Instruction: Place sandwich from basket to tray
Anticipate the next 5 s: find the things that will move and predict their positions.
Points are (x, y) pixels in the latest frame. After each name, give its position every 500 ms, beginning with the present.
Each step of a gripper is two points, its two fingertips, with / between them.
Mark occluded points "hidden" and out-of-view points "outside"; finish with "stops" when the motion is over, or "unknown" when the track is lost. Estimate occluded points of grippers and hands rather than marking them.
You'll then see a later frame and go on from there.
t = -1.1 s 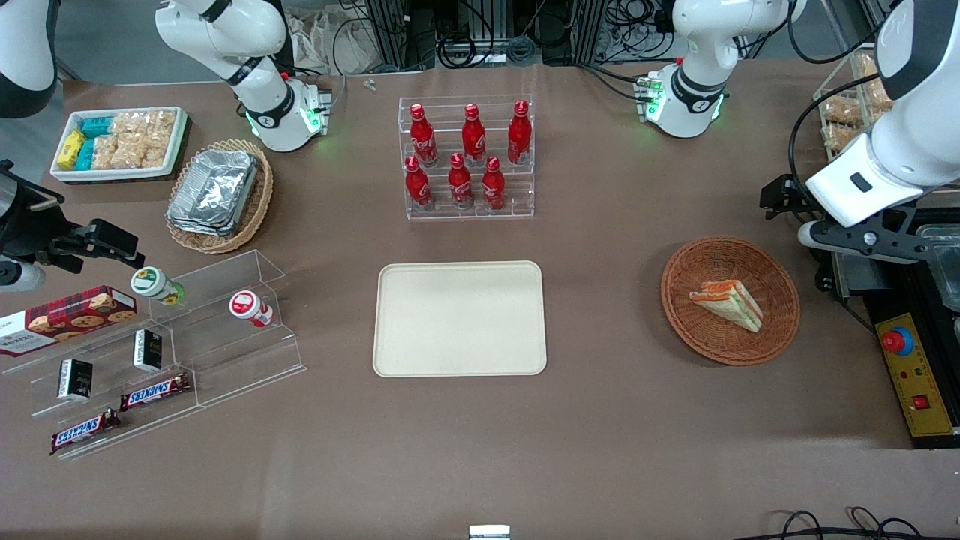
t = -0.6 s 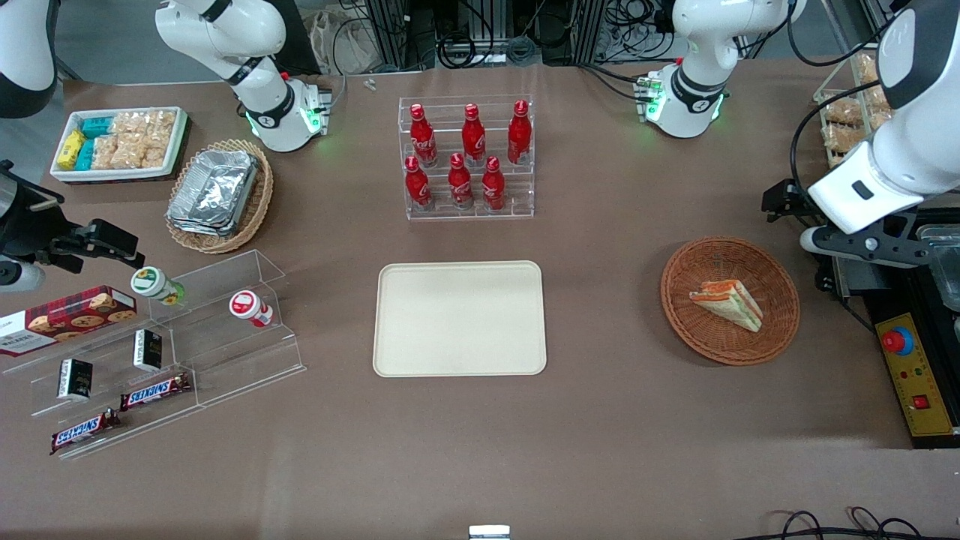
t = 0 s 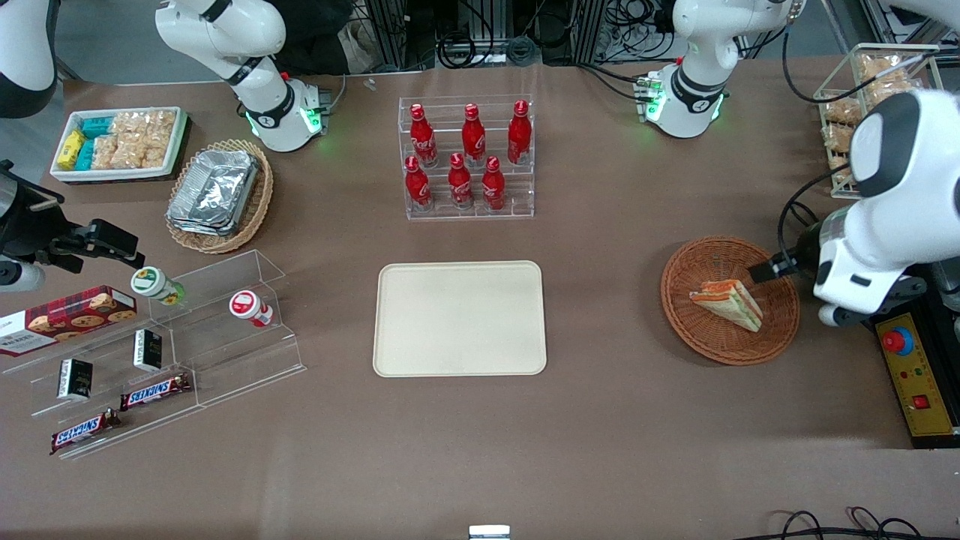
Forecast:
triangular sandwich: (729, 303) (729, 303) (729, 303) (729, 303) (729, 303) (727, 299) (700, 288) (618, 293) (579, 303) (540, 313) (519, 318)
gripper: (755, 276)/(803, 254) (733, 307)/(759, 271) (734, 306)/(753, 270) (725, 306)/(743, 271) (717, 309)/(733, 278) (724, 302)/(730, 290) (696, 270)/(704, 264) (589, 263)/(599, 261) (525, 288)/(534, 289) (511, 298)/(526, 299) (505, 304)/(547, 305)

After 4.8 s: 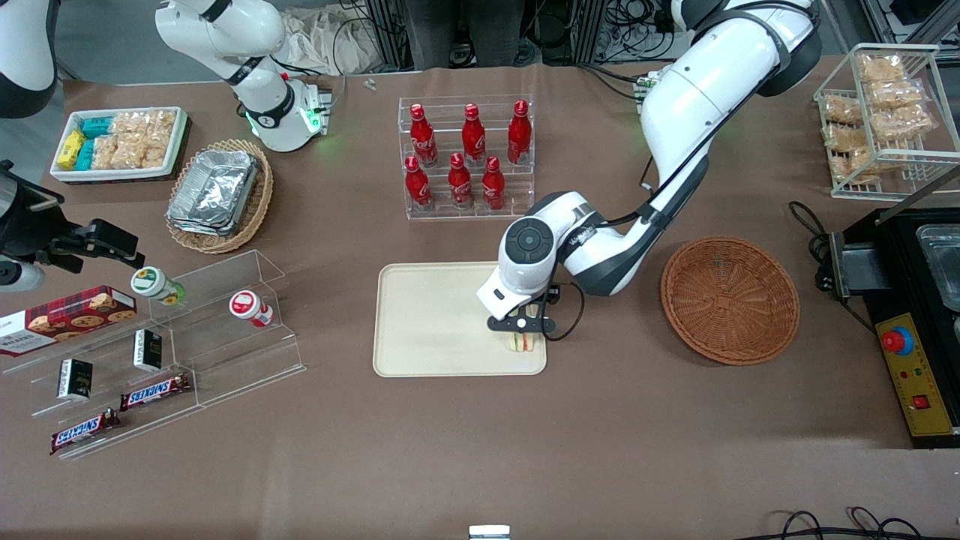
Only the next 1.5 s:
gripper: (506, 304)/(536, 305) (535, 299)/(584, 294) (650, 266)/(707, 266) (744, 240)/(805, 240)

